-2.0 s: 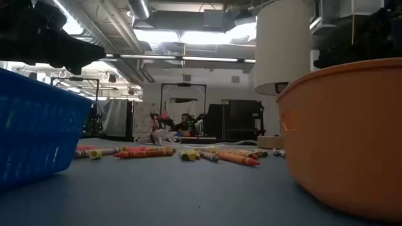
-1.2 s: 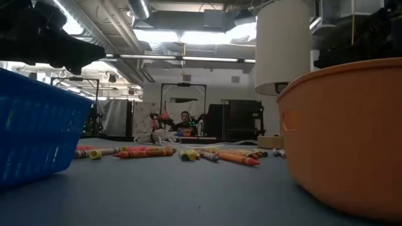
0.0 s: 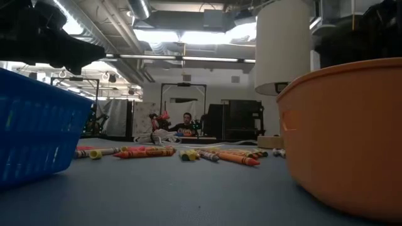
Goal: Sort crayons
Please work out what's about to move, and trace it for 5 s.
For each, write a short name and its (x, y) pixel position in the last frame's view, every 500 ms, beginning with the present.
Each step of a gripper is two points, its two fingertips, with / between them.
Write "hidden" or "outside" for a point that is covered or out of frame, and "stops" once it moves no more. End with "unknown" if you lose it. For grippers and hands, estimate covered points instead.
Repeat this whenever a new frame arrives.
robot's right gripper: (323, 32)/(317, 41) (306, 12)/(303, 21) (304, 65)/(307, 69) (310, 110)/(316, 110) (317, 135)/(323, 132) (325, 151)/(332, 147) (329, 154)/(333, 151) (332, 153)/(332, 153) (320, 135)/(321, 135) (328, 89)/(328, 89) (350, 75)/(350, 75)

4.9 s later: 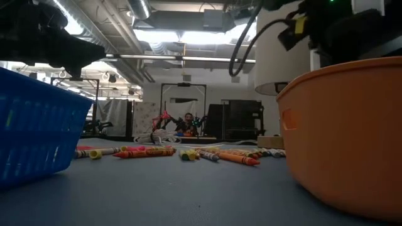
robot's left gripper: (107, 55)/(104, 51) (107, 55)/(104, 51) (107, 55)/(104, 51) (107, 54)/(104, 49) (109, 51)/(106, 45) (128, 47)/(126, 41) (145, 76)/(144, 70) (119, 124)/(118, 121) (113, 145)/(113, 144) (110, 155)/(109, 155) (110, 155)/(110, 156)
robot's right gripper: (349, 79)/(348, 79) (390, 76)/(389, 75) outside outside outside outside (390, 107)/(396, 106) (362, 98)/(365, 102) (319, 68)/(318, 77) (318, 67)/(317, 76) (312, 67)/(312, 75)

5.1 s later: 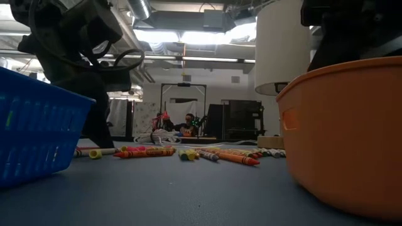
pink marker: (89, 149) hidden hidden (18, 73) hidden hidden hidden hidden hidden hidden hidden
robot's left gripper: (110, 155)/(110, 155) (111, 153)/(111, 153) (100, 111)/(100, 111) (13, 82)/(12, 82) outside outside (57, 67)/(46, 63) (65, 63)/(54, 59) stops
robot's right gripper: (311, 67)/(312, 75) (312, 67)/(312, 75) (311, 67)/(311, 75) (310, 67)/(311, 75) (310, 66)/(310, 74) (309, 66)/(310, 74) (297, 94)/(300, 97) (300, 130)/(307, 129) (304, 144)/(310, 142) (298, 143)/(306, 142) (300, 150)/(307, 149)

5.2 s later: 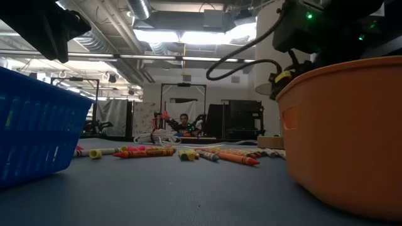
robot's left gripper: (65, 63)/(54, 59) (65, 63)/(54, 58) (67, 63)/(57, 58) (87, 57)/(79, 53) (92, 52)/(85, 48) (94, 50)/(87, 44) (96, 47)/(90, 41) (111, 56)/(107, 51) (115, 95)/(113, 94) (112, 128)/(112, 129) (105, 155)/(106, 157)
robot's right gripper: (290, 148)/(298, 147) (302, 152)/(309, 150) (307, 153)/(313, 151) (310, 152)/(311, 152) (290, 118)/(291, 118) (322, 30)/(321, 33) outside outside outside stops

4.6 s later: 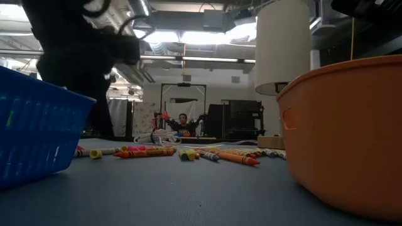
white marker: (94, 153) (94, 153) (94, 152) (94, 152) (95, 138) (75, 92) (55, 55) hidden hidden hidden hidden
robot's left gripper: (110, 136)/(110, 138) (103, 157)/(104, 160) (100, 159)/(101, 161) (99, 160)/(100, 160) (104, 139)/(104, 140) (90, 98)/(89, 97) outside outside outside outside outside
robot's right gripper: outside outside outside outside outside outside/(345, 21) (319, 21)/(312, 34) (303, 33)/(299, 44) (307, 40)/(303, 50) (298, 83)/(300, 84) (291, 94)/(295, 94)

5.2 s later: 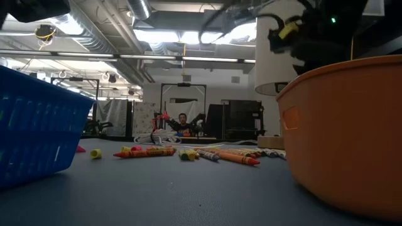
orange crayon: (238, 159) (238, 159) (237, 159) (236, 159) (224, 159) (218, 159) stops
gray crayon: (209, 156) (209, 156) (209, 156) (209, 156) (199, 156) (195, 156) stops
gray crayon: (269, 153) (269, 153) (268, 153) (265, 154) (254, 157) (248, 158) stops
robot's left gripper: outside outside outside (1, 32)/outside (8, 32)/outside (8, 32)/outside (8, 2)/outside outside outside stops
robot's right gripper: (302, 110)/(305, 109) (309, 142)/(311, 140) (312, 157)/(315, 155) (315, 158)/(315, 158) (303, 145)/(304, 145) (234, 60)/(234, 61) (162, 11)/(163, 13) outside outside outside outside

